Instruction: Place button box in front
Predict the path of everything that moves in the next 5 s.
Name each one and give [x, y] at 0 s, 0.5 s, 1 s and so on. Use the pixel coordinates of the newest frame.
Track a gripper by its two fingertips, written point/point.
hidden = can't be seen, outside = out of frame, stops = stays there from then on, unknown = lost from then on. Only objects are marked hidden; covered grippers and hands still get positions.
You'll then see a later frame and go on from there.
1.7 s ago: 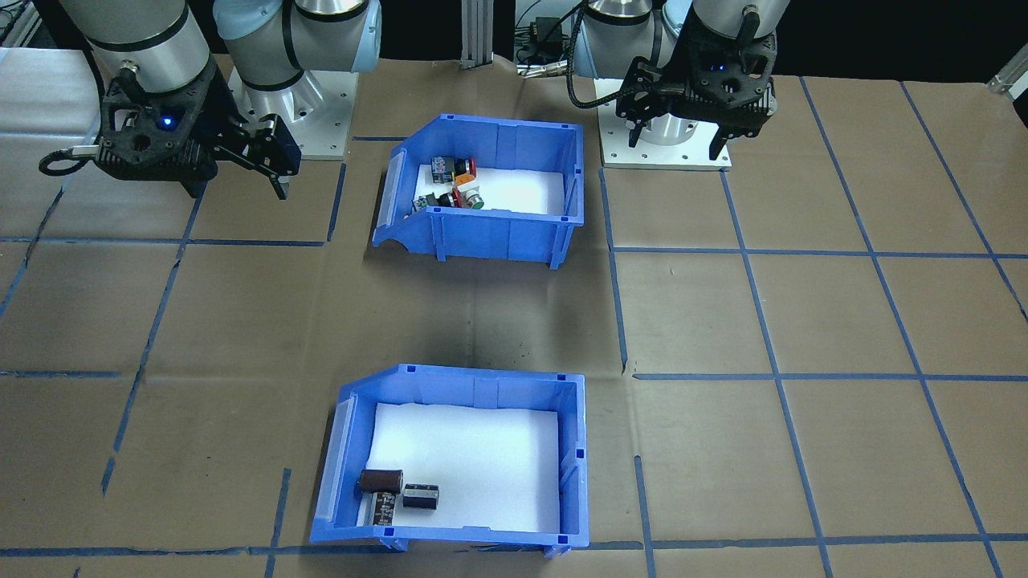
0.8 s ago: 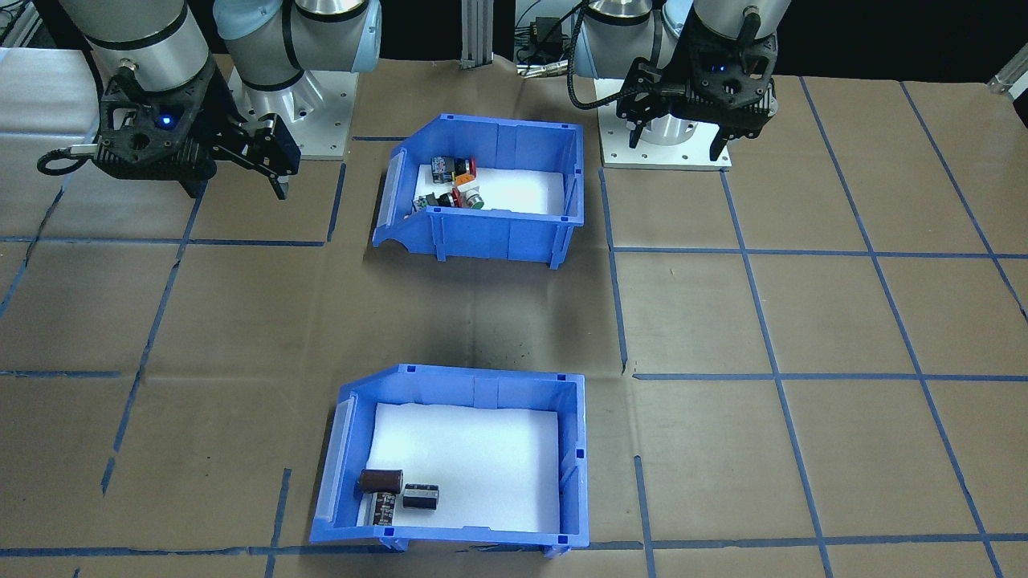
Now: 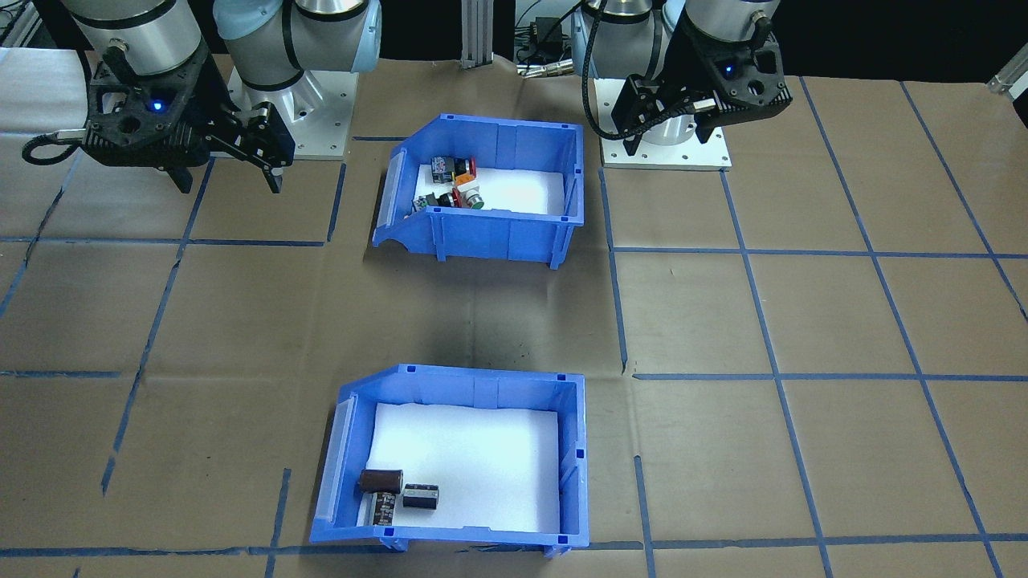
blue bin with push buttons: [483, 191] [483, 191] [483, 191] [483, 191] [483, 191] [483, 191] [482, 186] [480, 177] [484, 175] [519, 214] [507, 307]
blue bin with black capacitors: [455, 458] [455, 458] [455, 458] [455, 458] [455, 458] [455, 458] [455, 461] [455, 465] [436, 472] [305, 497] [204, 457]
left gripper: [185, 193]/[275, 191] [210, 263]/[275, 245] [235, 334]/[276, 298] [328, 357]/[351, 319] [445, 363]/[451, 330] [484, 389]/[485, 357] [485, 401]/[485, 374] [478, 402]/[478, 384] [455, 406]/[455, 395] [329, 426]/[334, 415] [207, 386]/[214, 376]
right gripper: [630, 154]/[704, 143] [595, 142]/[642, 124] [561, 130]/[581, 106] [537, 126]/[547, 101] [517, 125]/[522, 100] [506, 146]/[509, 119] [500, 148]/[503, 125] [496, 139]/[499, 122] [498, 136]/[499, 124] [530, 172]/[532, 160] [529, 257]/[531, 245]

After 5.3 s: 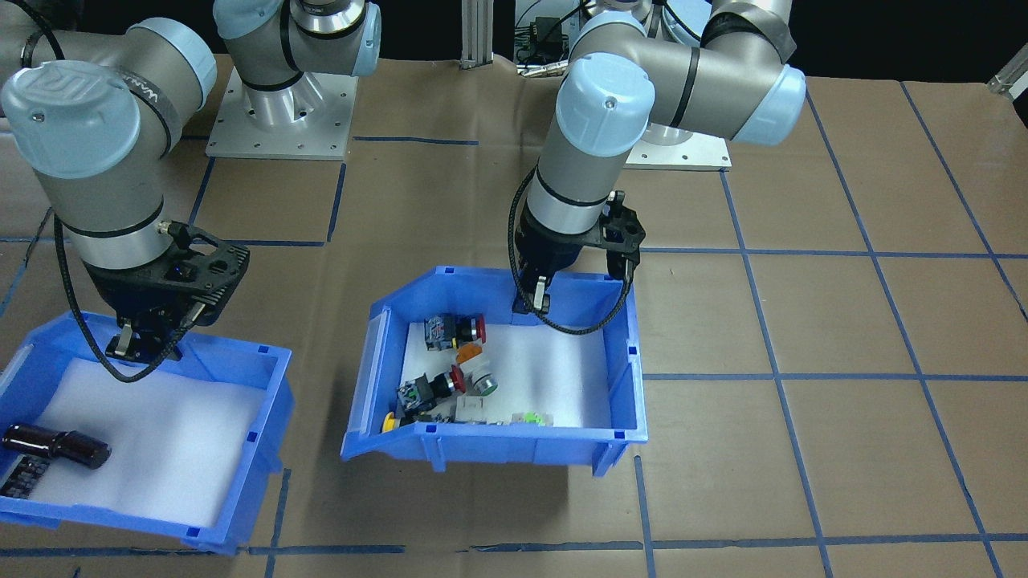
blue bin with push buttons: [500, 369] [479, 421] [465, 457] stops
blue bin with black capacitors: [137, 430] [141, 378] [152, 335] [174, 312] [192, 292] [204, 277] [216, 263] [247, 252] [281, 243] [315, 234] [365, 239]
left gripper: [125, 360]/[133, 350] [129, 309]/[136, 300] [137, 267]/[144, 260] [155, 244]/[162, 237] [172, 225]/[179, 218] [188, 211]/[194, 204] [203, 197]/[209, 190] [242, 190]/[245, 183] [285, 184]/[286, 176] [329, 178]/[327, 170] [378, 184]/[377, 176]
right gripper: [528, 315]/[530, 302] [510, 369]/[512, 356] [497, 408]/[499, 395] [496, 415]/[497, 402] [496, 419]/[498, 403] [500, 419]/[504, 393] [504, 419]/[510, 384] [532, 344]/[559, 318] [566, 254]/[618, 241] [600, 163]/[677, 163] [613, 129]/[693, 134]

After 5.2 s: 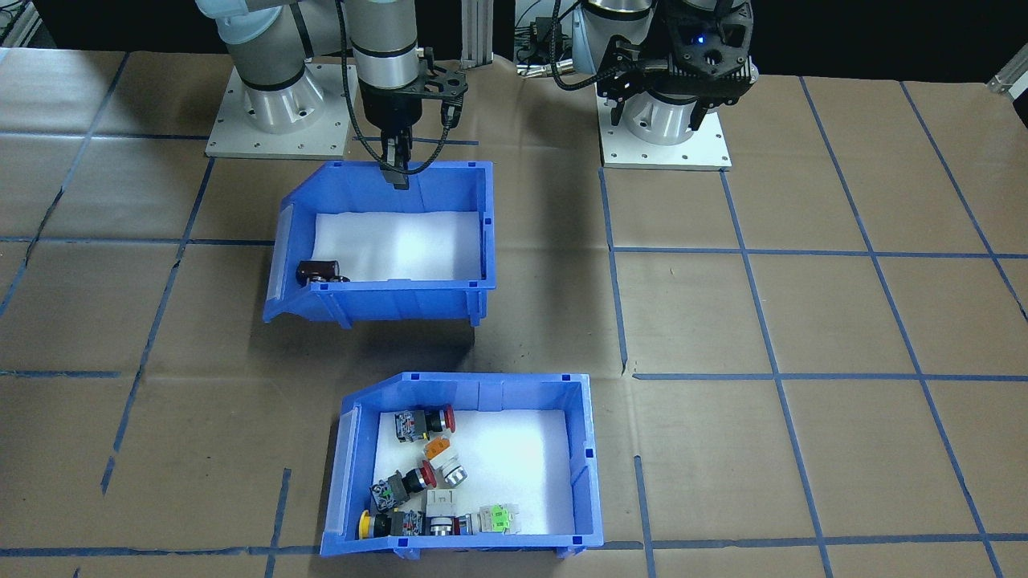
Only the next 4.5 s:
blue bin with black capacitors: [385, 242] [405, 246] [418, 249] stops
left gripper: [398, 188]/[398, 180] [419, 194]/[419, 185] [425, 197]/[429, 184] [395, 195]/[412, 173] [366, 194]/[396, 161] [324, 196]/[371, 159] [238, 210]/[317, 189] [197, 217]/[288, 210] [194, 217]/[284, 218] [193, 217]/[283, 218]
right gripper: [615, 124]/[694, 130] [627, 128]/[706, 135] [634, 132]/[715, 138] stops

